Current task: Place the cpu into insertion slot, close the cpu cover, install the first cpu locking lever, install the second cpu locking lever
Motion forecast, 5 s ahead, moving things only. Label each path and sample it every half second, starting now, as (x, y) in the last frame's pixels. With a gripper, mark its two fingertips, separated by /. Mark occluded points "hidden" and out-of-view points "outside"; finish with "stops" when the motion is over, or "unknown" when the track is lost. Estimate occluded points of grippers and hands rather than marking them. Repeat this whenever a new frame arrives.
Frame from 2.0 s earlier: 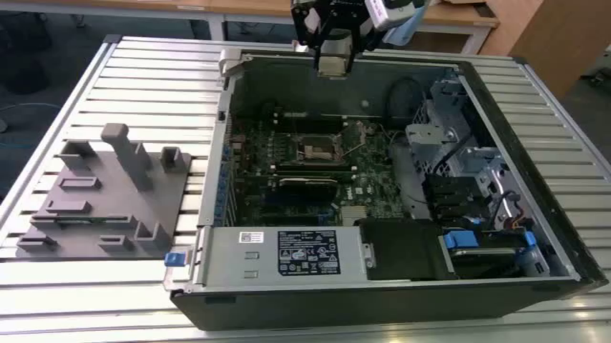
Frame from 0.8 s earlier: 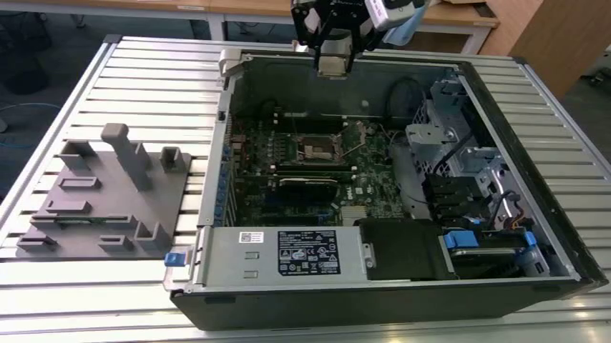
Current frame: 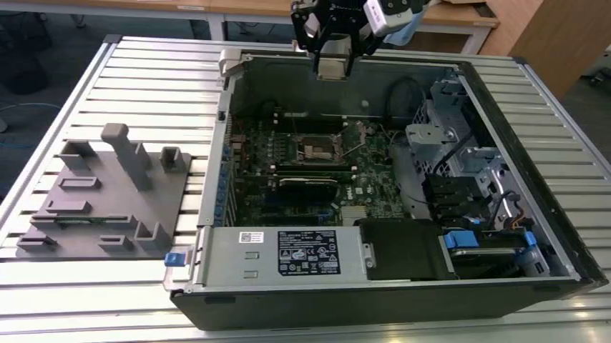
silver CPU chip: (331, 69) (331, 69) (331, 71) (330, 74) (330, 77) stops

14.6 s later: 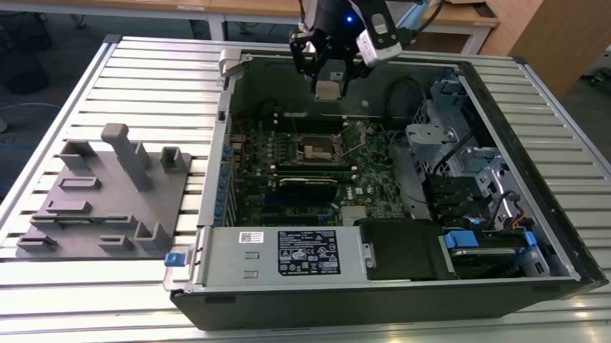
silver CPU chip: (327, 91) (327, 91) (327, 92) (327, 95) (327, 98) (327, 100) (327, 103) stops
gripper: (341, 95)/(315, 93) (340, 96)/(315, 95) (340, 97)/(315, 95) (340, 97)/(315, 96) (340, 101)/(314, 100) (339, 104)/(314, 103) (339, 107)/(314, 106) stops

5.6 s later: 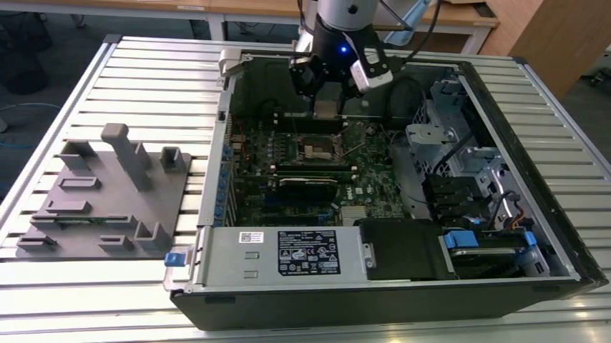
silver CPU chip: (326, 110) (325, 112) (325, 114) (325, 116) (325, 118) (325, 120) stops
gripper: (338, 112)/(314, 111) (338, 113)/(314, 112) (338, 115)/(314, 115) (338, 118)/(314, 117) (338, 120)/(314, 120) (338, 123)/(314, 122) stops

